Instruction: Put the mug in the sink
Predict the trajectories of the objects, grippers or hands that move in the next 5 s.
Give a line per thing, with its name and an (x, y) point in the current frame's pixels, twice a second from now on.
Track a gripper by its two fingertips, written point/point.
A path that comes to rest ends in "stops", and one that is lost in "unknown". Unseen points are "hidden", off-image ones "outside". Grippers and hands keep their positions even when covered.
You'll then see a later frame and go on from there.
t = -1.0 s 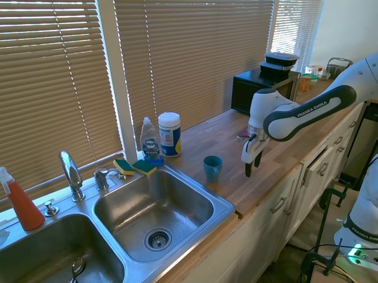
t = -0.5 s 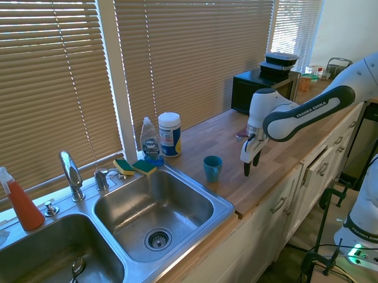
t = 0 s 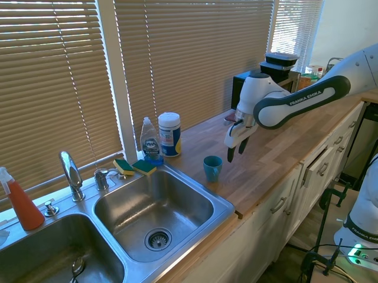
teal mug: (213, 169) (213, 169) (213, 169) (213, 168) (213, 168) (210, 168) (197, 164) (158, 174) (151, 190) (142, 206) (143, 218)
gripper: (241, 152)/(231, 160) (227, 152)/(214, 158) (221, 160)/(209, 166) (221, 165)/(209, 170) (219, 165)/(213, 168) (215, 165)/(214, 165) (205, 162)/(204, 163) (174, 167)/(174, 167) (157, 186)/(157, 186) (149, 201)/(149, 201) (151, 214)/(151, 214)

